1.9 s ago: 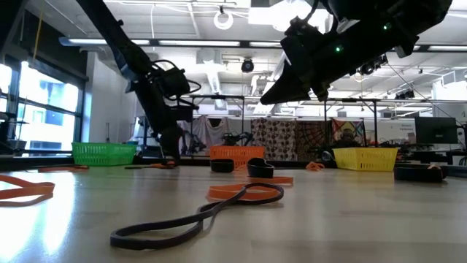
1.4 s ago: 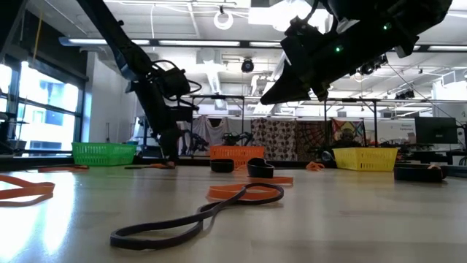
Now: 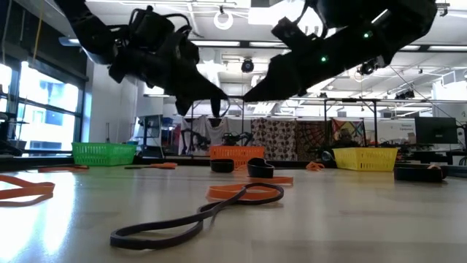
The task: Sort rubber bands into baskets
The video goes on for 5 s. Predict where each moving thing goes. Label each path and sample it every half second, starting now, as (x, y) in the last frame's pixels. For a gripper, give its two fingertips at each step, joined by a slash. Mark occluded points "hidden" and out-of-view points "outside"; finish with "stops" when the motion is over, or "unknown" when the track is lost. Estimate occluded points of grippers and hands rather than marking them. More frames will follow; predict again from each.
wide black rubber band: (220, 108) (224, 101) (226, 100) (229, 99) (229, 96) (230, 93) (235, 93) (243, 97) (262, 104) (308, 106) (340, 122)
robot's left gripper: (222, 94)/(222, 93) (226, 87)/(226, 87) (228, 82)/(228, 81) (229, 84)/(229, 84) (229, 84)/(229, 84) (231, 78)/(231, 78) (232, 80)/(232, 78) (230, 87)/(232, 82) (227, 92)/(230, 87) (239, 89)/(240, 82) (243, 77)/(244, 71)
robot's right gripper: (243, 99)/(249, 97) (230, 96)/(237, 94) (231, 96)/(234, 95) (237, 100)/(238, 99) (232, 96)/(239, 92) (230, 90)/(234, 89) (234, 90)/(235, 90) (238, 96)/(238, 96) (257, 105)/(257, 105) (308, 104)/(308, 104) (344, 123)/(344, 123)

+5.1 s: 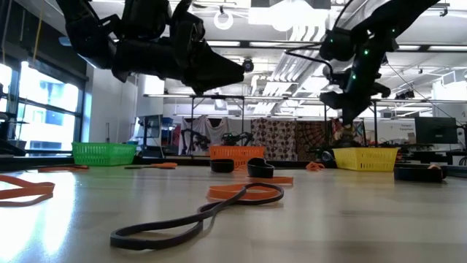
wide black rubber band: (346, 126) (359, 146) (364, 153) hidden hidden hidden hidden hidden hidden hidden hidden
robot's left gripper: (243, 77)/(244, 71) (243, 76)/(243, 70) (243, 76)/(243, 69) (243, 76)/(243, 69) (244, 74)/(244, 68) (244, 75)/(243, 69) (237, 72)/(236, 66) (234, 72)/(232, 70) (233, 71)/(233, 71) (234, 64)/(234, 64) (240, 78)/(240, 78)
robot's right gripper: (347, 125)/(347, 125) (359, 146)/(359, 146) (362, 154)/(362, 154) (360, 154)/(361, 154) (357, 154)/(363, 155) (352, 151)/(364, 151) (330, 127)/(337, 128) (310, 112)/(311, 112) (298, 107)/(298, 107) (296, 99)/(296, 100) (297, 91)/(299, 94)

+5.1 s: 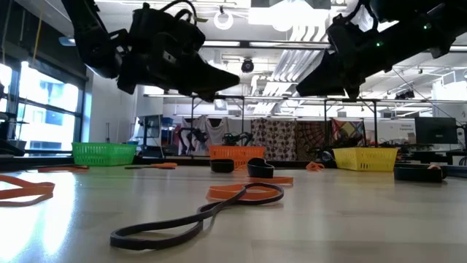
thin black rubber band: (295, 168) (295, 168) (295, 168) (295, 168) (295, 168) (295, 168) (294, 162) (281, 138) (268, 117) (253, 112) (238, 129)
robot's left gripper: (238, 79)/(238, 79) (230, 67)/(230, 67) (205, 71)/(205, 71) (200, 76)/(200, 76) (199, 78)/(199, 78) (200, 79)/(200, 79) (200, 78)/(200, 78) (200, 77)/(200, 77) (189, 82)/(189, 82) (183, 76)/(183, 76) (183, 77)/(183, 77)
robot's right gripper: (297, 89)/(300, 94) (296, 91)/(299, 95) (286, 123)/(290, 123) (290, 140)/(295, 139) (295, 167)/(300, 166) (299, 171)/(301, 170) (300, 161)/(300, 161) (294, 132)/(294, 132) (263, 106)/(263, 106) (254, 99)/(254, 99) (240, 125)/(240, 125)

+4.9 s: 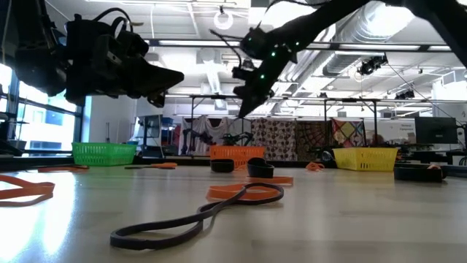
thin black rubber band: (239, 126) (238, 145) hidden hidden hidden hidden hidden hidden hidden hidden hidden
robot's left gripper: (183, 77)/(183, 77) (183, 77)/(183, 77) (183, 77)/(183, 77) (183, 81)/(183, 81) (183, 82)/(183, 82) (185, 86)/(185, 86) (176, 94)/(176, 94) (153, 105)/(153, 105) (110, 122)/(110, 122) (24, 148)/(17, 144) (21, 170)/(12, 164)
robot's right gripper: (240, 119)/(240, 119) (240, 140)/(240, 140) (239, 140)/(241, 139) (233, 127)/(234, 127) (221, 121)/(221, 121) (241, 94)/(241, 94) (252, 106)/(252, 106) stops

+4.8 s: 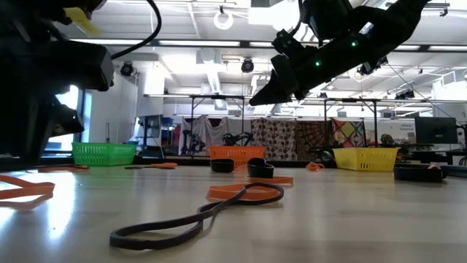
orange rubber band: (22, 187) (20, 188) (28, 185) (85, 165) (141, 137) (127, 128) (115, 123) (106, 136) (110, 148) hidden hidden
robot's left gripper: (30, 161)/(21, 154) (14, 187)/(3, 181) (16, 184)/(16, 184) (102, 163)/(102, 163) (153, 121)/(153, 121) (130, 112)/(130, 112) (109, 114)/(109, 114) (104, 129)/(104, 129) (106, 142)/(106, 142) (108, 149)/(108, 149) (115, 139)/(116, 141)

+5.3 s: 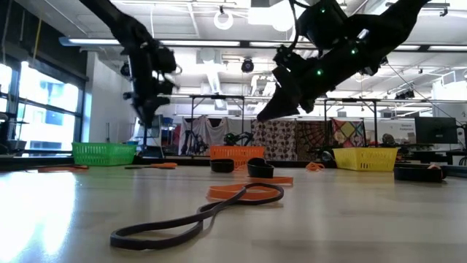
tangled thin orange rubber band: (314, 167) (314, 167) (314, 167) (312, 163) (305, 153) (282, 123) (259, 93) (253, 81) (251, 74) (249, 66) (248, 64)
robot's left gripper: (148, 125)/(150, 126) (183, 104)/(185, 104) (195, 101)/(196, 101) (198, 99)/(198, 99) (199, 99)/(199, 98) (207, 97)/(208, 97) (230, 95)/(232, 91) (238, 77)/(238, 68) (239, 73)/(239, 63) (239, 72)/(238, 62) (240, 67)/(238, 56)
robot's right gripper: (258, 120)/(258, 120) (280, 143)/(283, 143) (306, 157)/(315, 155) (313, 173)/(321, 172) (304, 151)/(304, 151) (264, 108)/(264, 108) (254, 83)/(254, 83) (253, 76)/(253, 76) (252, 66)/(252, 66) (251, 62)/(251, 62) (250, 57)/(250, 57)

